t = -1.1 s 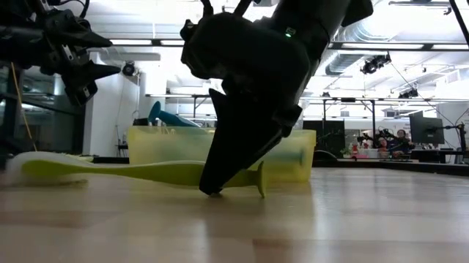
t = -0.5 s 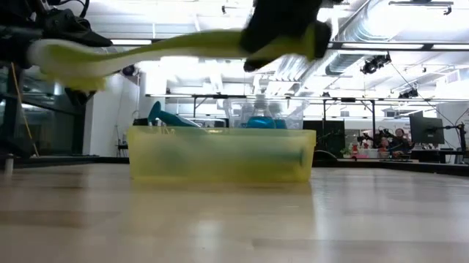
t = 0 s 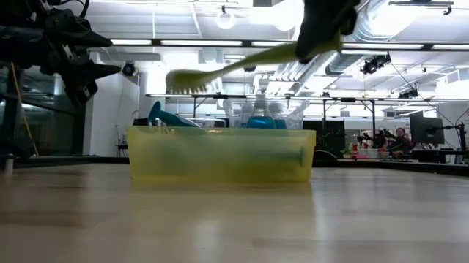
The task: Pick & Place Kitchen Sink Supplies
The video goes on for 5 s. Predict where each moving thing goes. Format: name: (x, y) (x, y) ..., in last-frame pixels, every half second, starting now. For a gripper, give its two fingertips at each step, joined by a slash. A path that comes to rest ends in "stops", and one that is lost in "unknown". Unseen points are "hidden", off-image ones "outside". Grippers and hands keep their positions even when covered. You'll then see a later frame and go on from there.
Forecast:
green dish brush: (252, 64) (246, 88) (244, 108) (236, 115) (238, 128) (236, 136) (236, 145) stops
robot's right gripper: (302, 54)/(303, 58) (288, 83)/(289, 85) (291, 99)/(291, 99) (283, 107)/(283, 107) (284, 123)/(286, 123) (273, 119)/(277, 121) (271, 117)/(278, 120) (272, 69)/(282, 83) (280, 10)/(282, 30) (280, 16)/(277, 37) (357, 72)/(347, 86)

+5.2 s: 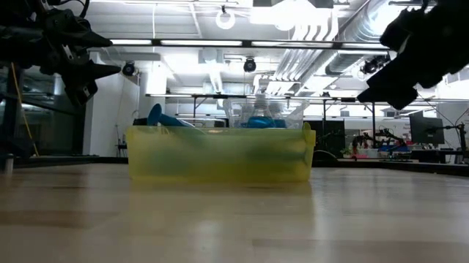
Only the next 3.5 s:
robot's left gripper: (118, 66)/(111, 42) (118, 66)/(111, 43) (118, 66)/(111, 43) (118, 66)/(111, 43) (118, 66)/(111, 43) (118, 66)/(111, 43) (110, 64)/(100, 40) (118, 73)/(113, 51)
robot's right gripper: (367, 85)/(357, 98) (373, 82)/(362, 98) (359, 78)/(354, 93) (374, 58)/(366, 80) (377, 51)/(367, 73) stops

